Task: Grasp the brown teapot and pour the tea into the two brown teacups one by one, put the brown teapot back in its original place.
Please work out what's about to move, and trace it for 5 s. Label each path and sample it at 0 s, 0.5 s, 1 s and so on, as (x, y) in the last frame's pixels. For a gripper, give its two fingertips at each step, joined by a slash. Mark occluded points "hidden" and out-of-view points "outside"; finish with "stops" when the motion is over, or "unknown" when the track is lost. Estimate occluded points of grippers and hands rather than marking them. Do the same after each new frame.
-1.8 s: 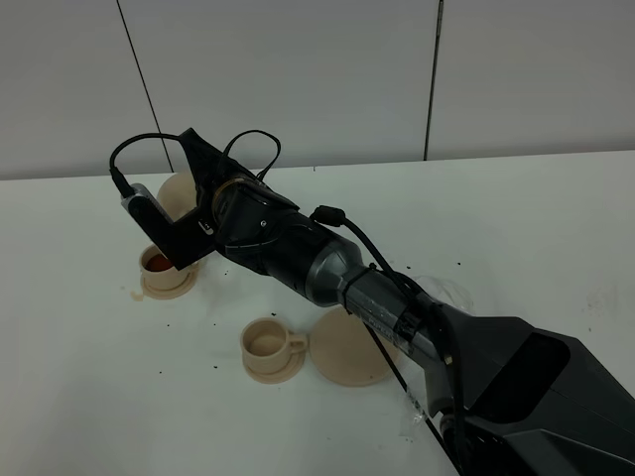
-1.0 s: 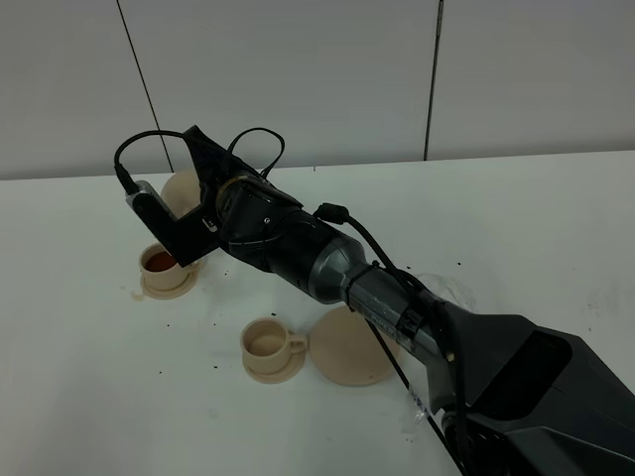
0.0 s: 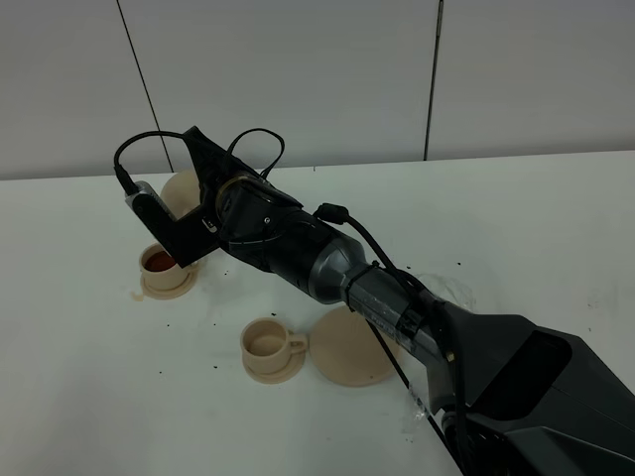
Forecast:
brown teapot: (189, 200) (188, 201) (194, 199) (210, 196) (236, 225) (231, 257) (217, 277) (208, 281) (206, 285) (199, 286) (211, 270)
black robot gripper: (215, 194)/(221, 185) (215, 197)/(221, 189) (223, 200)/(230, 191) (241, 203)/(248, 194) (268, 237)/(273, 228) (264, 270)/(270, 261) (252, 289)/(257, 280) (244, 293)/(250, 284) (242, 297)/(248, 288) (235, 299)/(242, 291) (246, 285)/(253, 277)

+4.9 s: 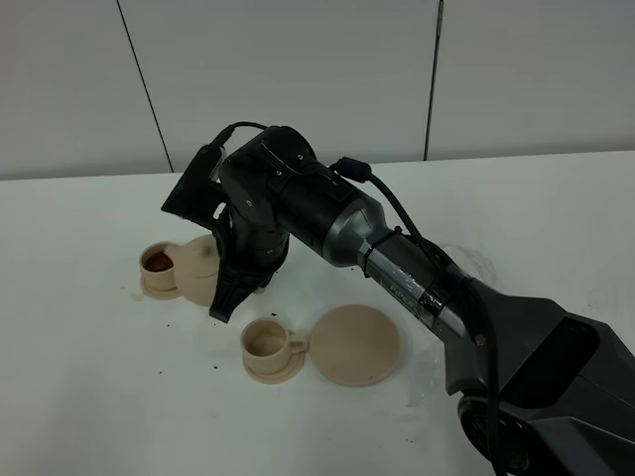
brown teapot: (209, 271) (218, 265) (219, 260) (223, 237) (255, 249) (303, 276) (345, 304) (354, 304) (351, 304) (336, 298) (328, 279)
black robot gripper: (245, 286)/(252, 278) (253, 283)/(260, 275) (255, 279)/(262, 271) (259, 257)/(266, 249) (291, 269)/(298, 260) (340, 295)/(347, 286) (387, 323)/(394, 314) (398, 322)/(405, 312) (396, 319)/(401, 309) (383, 307)/(387, 298) (375, 281)/(379, 271)

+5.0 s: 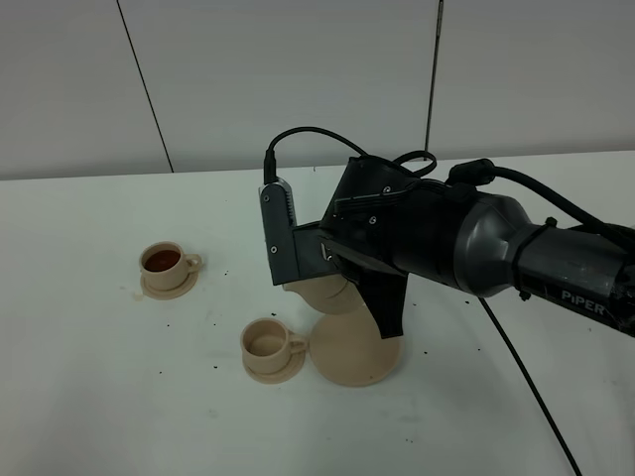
brown teapot: (328, 279) (330, 302) (323, 301) (320, 299) (316, 297) (311, 296) (310, 294) (309, 289) (307, 283) (307, 282) (307, 278)
black robot gripper: (375, 281)/(379, 271) (375, 300)/(379, 290) (367, 296)/(371, 286) (362, 289)/(365, 279) (356, 283)/(360, 273) (351, 278)/(354, 268) (347, 271)/(350, 261) (344, 265)/(347, 255) (341, 258)/(344, 248) (341, 256)/(344, 246) (341, 252)/(344, 243)

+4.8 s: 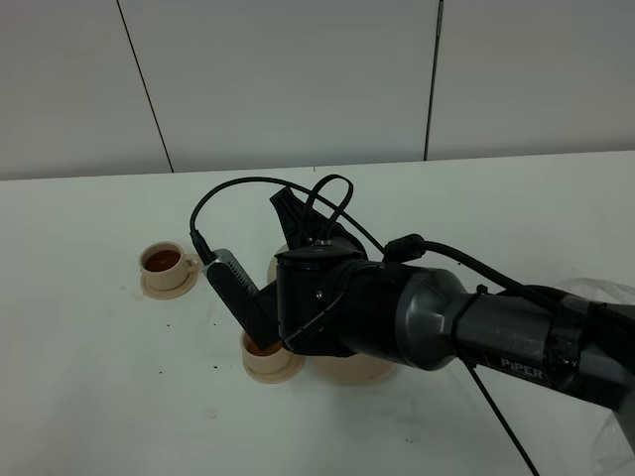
black robot gripper: (340, 253)/(343, 243) (342, 252)/(345, 242) (342, 252)/(345, 242) (342, 252)/(345, 242) (340, 252)/(343, 242) (338, 251)/(341, 242) (337, 250)/(340, 241) (335, 250)/(338, 240) (332, 250)/(335, 240) (330, 248)/(333, 238) (330, 244)/(333, 235)

